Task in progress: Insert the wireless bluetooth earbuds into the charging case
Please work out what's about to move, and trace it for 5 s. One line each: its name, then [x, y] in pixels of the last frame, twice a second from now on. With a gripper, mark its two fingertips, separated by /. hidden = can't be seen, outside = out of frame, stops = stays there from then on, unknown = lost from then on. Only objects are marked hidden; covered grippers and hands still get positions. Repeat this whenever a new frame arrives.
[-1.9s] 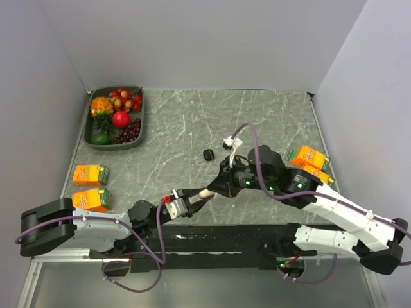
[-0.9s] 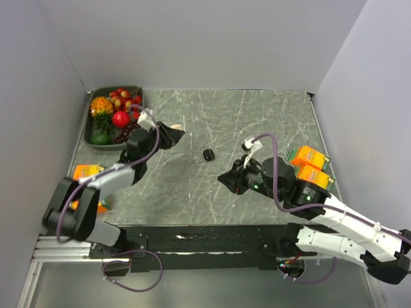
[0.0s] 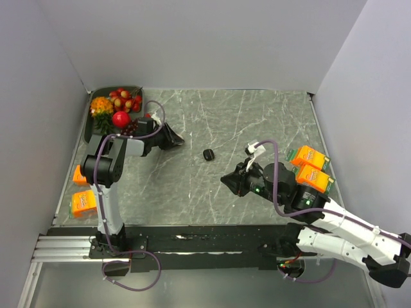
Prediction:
robot's left gripper: [180, 144]/[184, 142] [177, 145]/[188, 138] [182, 160]/[198, 155] [166, 168]/[180, 157] [167, 178]/[181, 169] [169, 177]/[184, 169] [171, 179]/[186, 171] [172, 179]/[186, 171] [176, 164]/[195, 159] [195, 152]/[211, 162] [200, 154]/[212, 167]
robot's right gripper: [221, 178]/[223, 177] [220, 178]/[223, 177] [218, 172]/[228, 167] [210, 164]/[227, 162] [199, 147]/[215, 145] [202, 153]/[217, 151] [205, 154]/[215, 152] [206, 165]/[222, 159] [218, 146]/[238, 144] [230, 162]/[248, 160] [234, 161]/[253, 159]

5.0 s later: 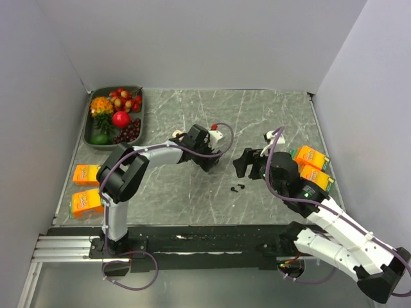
robot's left gripper: [199, 154]/[212, 167] [203, 154]/[213, 170] [205, 151]/[213, 165] [208, 156]/[212, 162] [204, 156]/[211, 165] [202, 144]/[204, 145] [200, 148]/[200, 148] [208, 147]/[208, 147] [212, 156]/[212, 156] [207, 164]/[207, 164] [194, 157]/[195, 157]
robot's right gripper: [234, 161]/[252, 159] [233, 163]/[251, 161] [232, 164]/[251, 161] [232, 164]/[250, 162] [232, 164]/[250, 162] [233, 164]/[233, 164] [224, 152]/[224, 152] [222, 154]/[222, 154] [221, 152]/[221, 152] [220, 150]/[220, 150] [219, 155]/[229, 157]

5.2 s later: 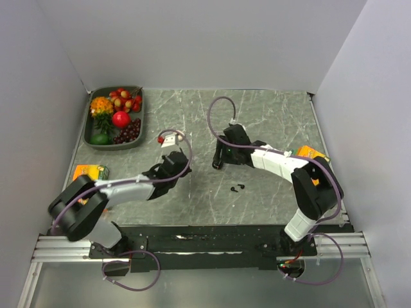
black earbud charging case: [218, 163] [218, 163] [218, 163] hidden hidden hidden hidden [207, 176] hidden hidden hidden
robot's left gripper: [186, 161]/[188, 160] [173, 167]/[177, 166] [172, 169]/[176, 167] [172, 169]/[176, 168] [163, 178]/[168, 176] [165, 183]/[170, 181] [161, 185]/[175, 180] [159, 186]/[177, 180] [185, 172]/[204, 167] [197, 180]/[218, 176] [197, 178]/[216, 173]
robot's right gripper: [214, 158]/[227, 160] [211, 162]/[226, 164] [214, 163]/[226, 165] [213, 169]/[223, 166] [205, 176]/[211, 168] [202, 180]/[206, 172] [204, 182]/[209, 173] [205, 178]/[218, 163] [218, 152]/[239, 148] [226, 158]/[246, 155] [227, 159]/[248, 156]

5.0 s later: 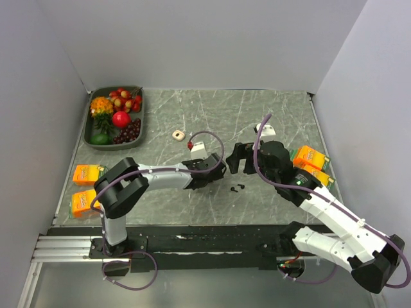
black earbud charging case: hidden hidden hidden hidden hidden hidden hidden hidden [196, 181] [201, 193] [204, 192]
robot's left gripper: [197, 178]/[216, 173] [200, 175]/[216, 171] [198, 175]/[216, 171] [195, 177]/[213, 176] [195, 178]/[214, 179] [198, 178]/[213, 182] [200, 177]/[212, 180] [194, 179]/[206, 182] [188, 180]/[200, 184] [198, 191]/[206, 202] [201, 186]/[209, 198]
robot's right gripper: [227, 159]/[248, 156] [229, 157]/[250, 154] [228, 158]/[248, 155] [230, 157]/[250, 155] [231, 158]/[251, 155] [231, 158]/[251, 155] [230, 158]/[251, 156] [231, 158]/[251, 155] [230, 161]/[249, 158] [214, 179]/[229, 169] [209, 184]/[223, 174]

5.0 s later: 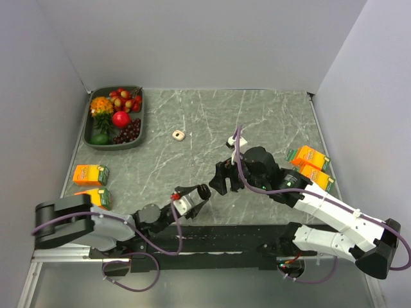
black earbud charging case: [204, 192] [201, 189] [199, 186] stops
robot's left gripper: [201, 187]/[209, 199] [196, 180]/[205, 193] stops
robot's right gripper: [209, 184]/[223, 174] [201, 182]/[213, 174] [198, 182]/[206, 177] [198, 184]/[205, 179] [201, 182]/[201, 182] [201, 182]/[203, 180] [201, 182]/[203, 180] [205, 180]/[210, 177] [207, 180]/[220, 172] [204, 180]/[215, 174] [201, 181]/[207, 177]

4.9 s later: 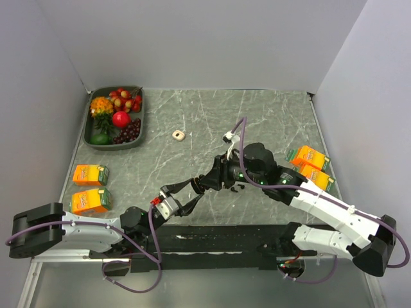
black earbud charging case: [199, 185] [200, 185] [206, 186] [214, 191] [221, 198] [220, 207] [218, 210] [215, 212] [214, 214] [214, 215] [213, 207]
robot's left gripper: [195, 180]/[204, 193] [195, 180]/[204, 193] [187, 174]/[204, 195] [186, 174]/[200, 196] [200, 187]/[210, 210] [207, 197]/[212, 222] [213, 204]/[215, 224] [216, 209]/[217, 226] [217, 210]/[218, 225] [218, 216]/[218, 220] [216, 208]/[217, 214]
robot's right gripper: [200, 181]/[207, 177] [204, 180]/[204, 179] [210, 180]/[211, 180] [222, 176]/[222, 175] [225, 186]/[226, 185] [220, 203]/[220, 201] [215, 205]/[215, 204] [214, 205]/[214, 203] [214, 205]/[214, 203] [213, 207]/[213, 205] [212, 207]/[213, 195]

